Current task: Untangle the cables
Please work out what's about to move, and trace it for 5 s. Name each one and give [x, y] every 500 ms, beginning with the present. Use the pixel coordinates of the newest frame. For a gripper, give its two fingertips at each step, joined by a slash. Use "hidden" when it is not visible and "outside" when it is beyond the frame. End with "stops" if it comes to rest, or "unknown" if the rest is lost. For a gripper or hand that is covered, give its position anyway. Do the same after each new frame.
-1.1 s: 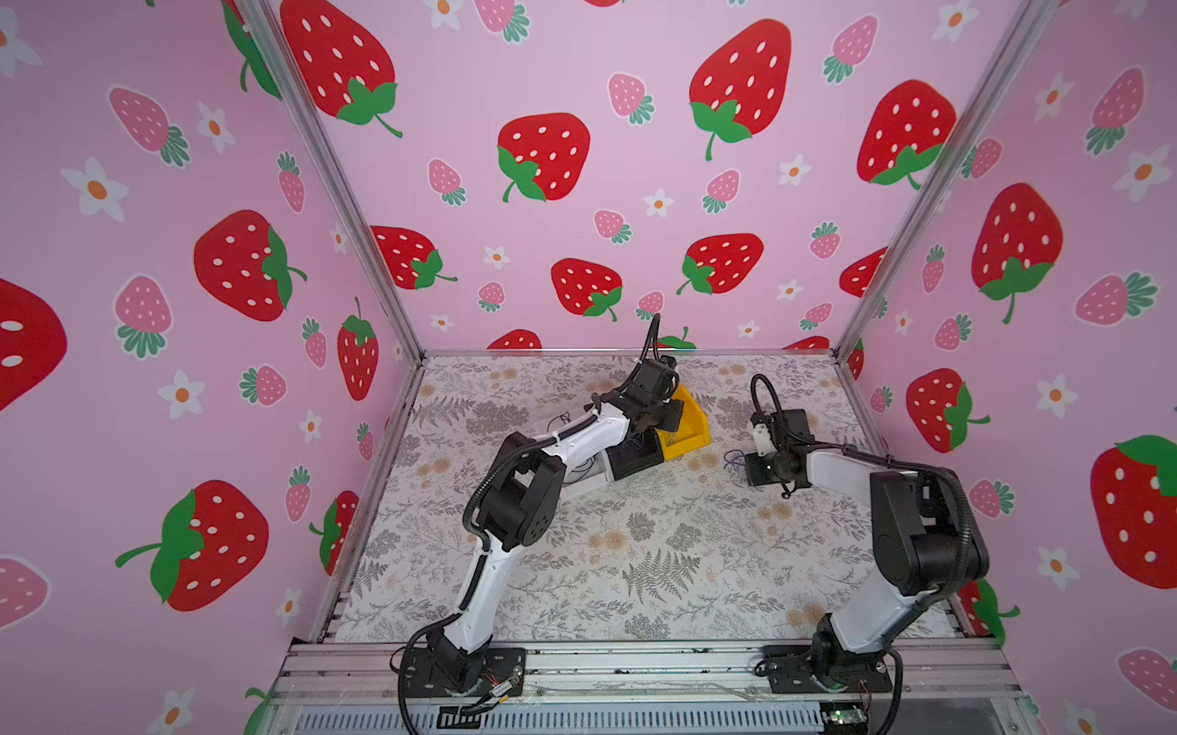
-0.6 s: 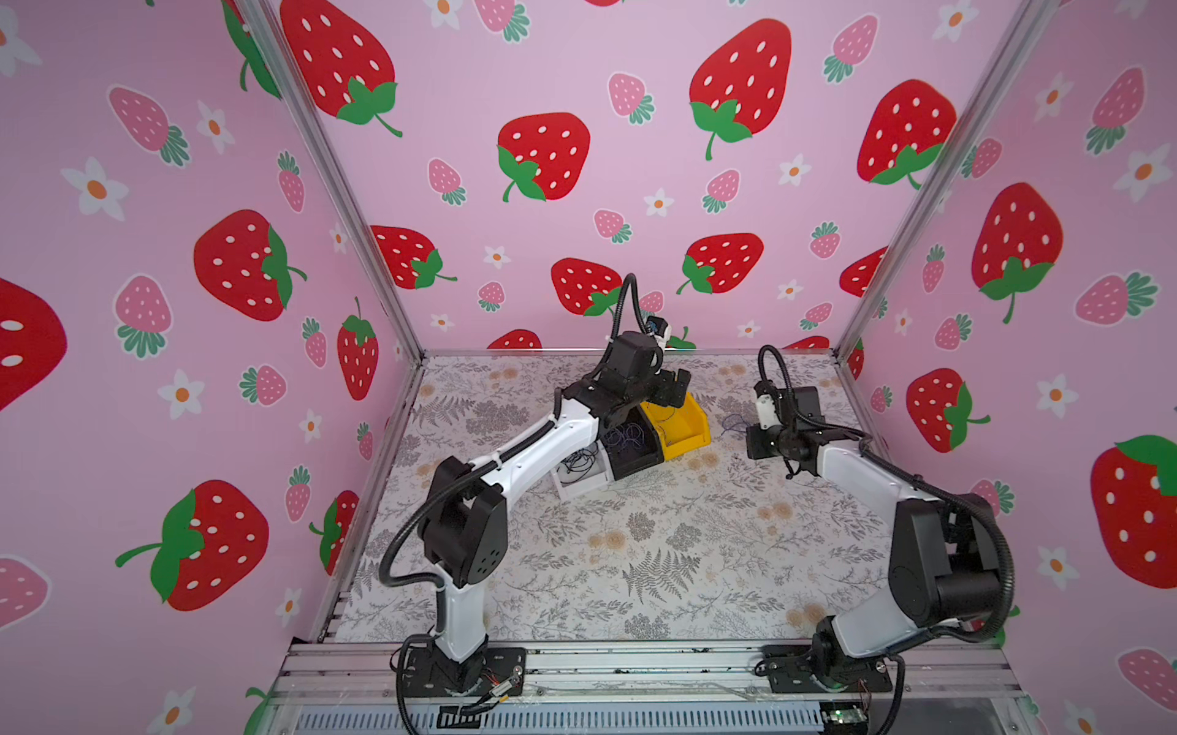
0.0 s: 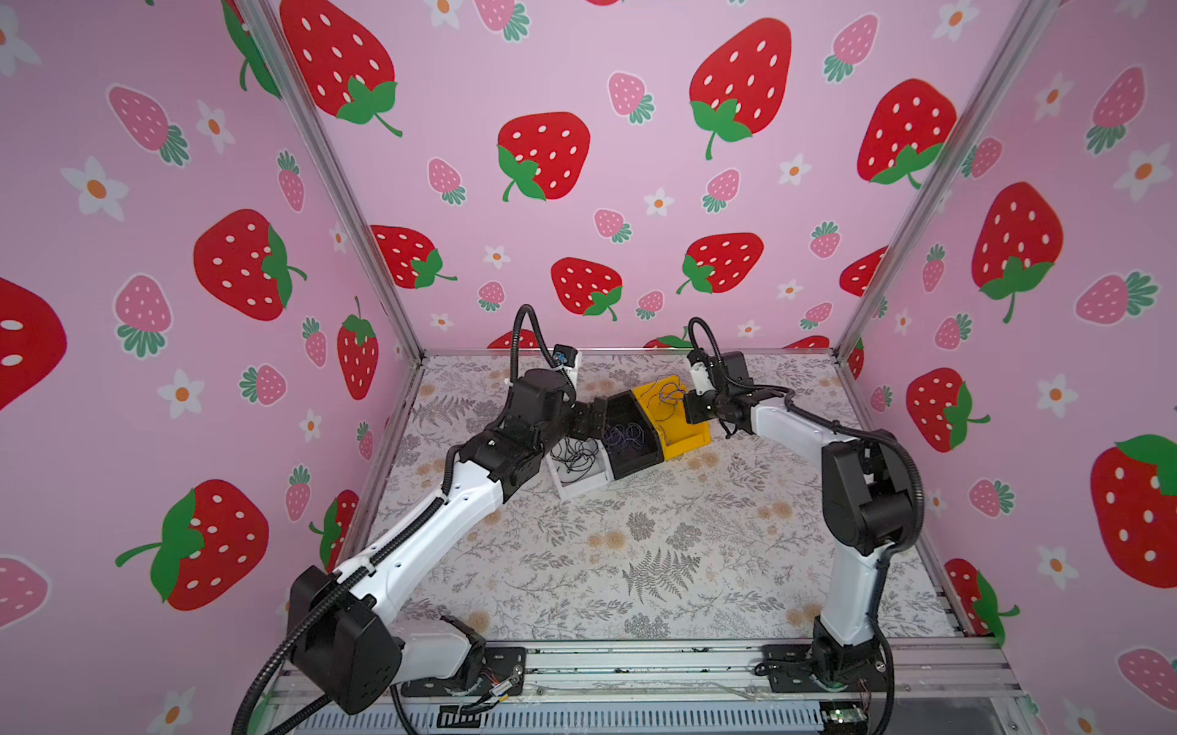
white bin: [576, 458] [576, 458] [576, 458] [576, 458] [576, 458] [575, 457] [570, 452] [557, 435] stops
black cable: [576, 454] [576, 454] [576, 454] [576, 454] [576, 454] [575, 453] [570, 448] [557, 432] stops
robot's left gripper: [563, 387]/[607, 399] [545, 400]/[589, 409] [543, 407]/[586, 414] [542, 408]/[586, 415] [538, 412]/[582, 419] [512, 424]/[555, 422] [513, 434]/[555, 430] [514, 436]/[555, 432] [515, 438]/[556, 434] [507, 436]/[550, 434] [482, 451]/[529, 451]
robot's right gripper: [685, 401]/[686, 401] [674, 407]/[674, 407] [661, 412]/[677, 409] [655, 375]/[672, 377] [668, 374]/[684, 378] [672, 378]/[684, 380] [671, 377]/[677, 377] [683, 388]/[684, 388] [672, 403]/[674, 403] [665, 407]/[684, 405] [710, 408]/[753, 402]

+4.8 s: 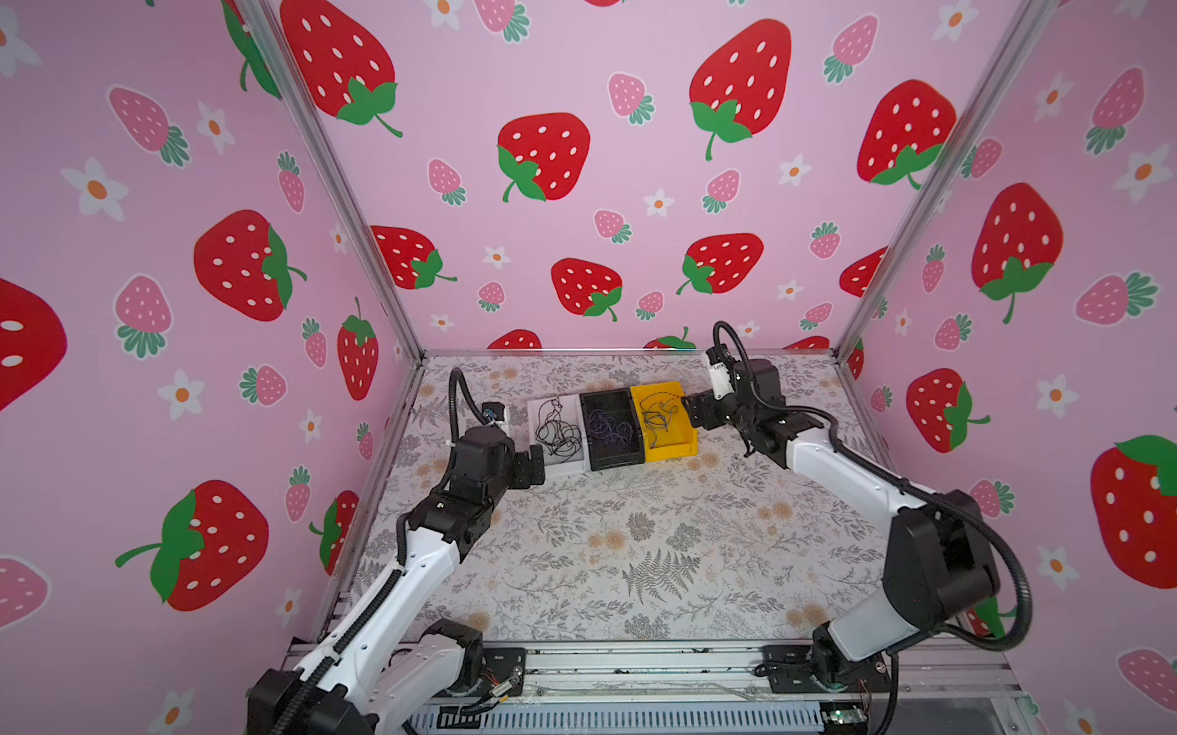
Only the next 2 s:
robot's left gripper: [493, 446]/[539, 446] [461, 465]/[507, 461] [471, 460]/[514, 458] [464, 453]/[507, 449] [464, 456]/[507, 451]
robot's right gripper: [683, 397]/[715, 389] [766, 445]/[812, 451] [779, 449]/[825, 455] [772, 446]/[817, 449] [772, 445]/[817, 448]

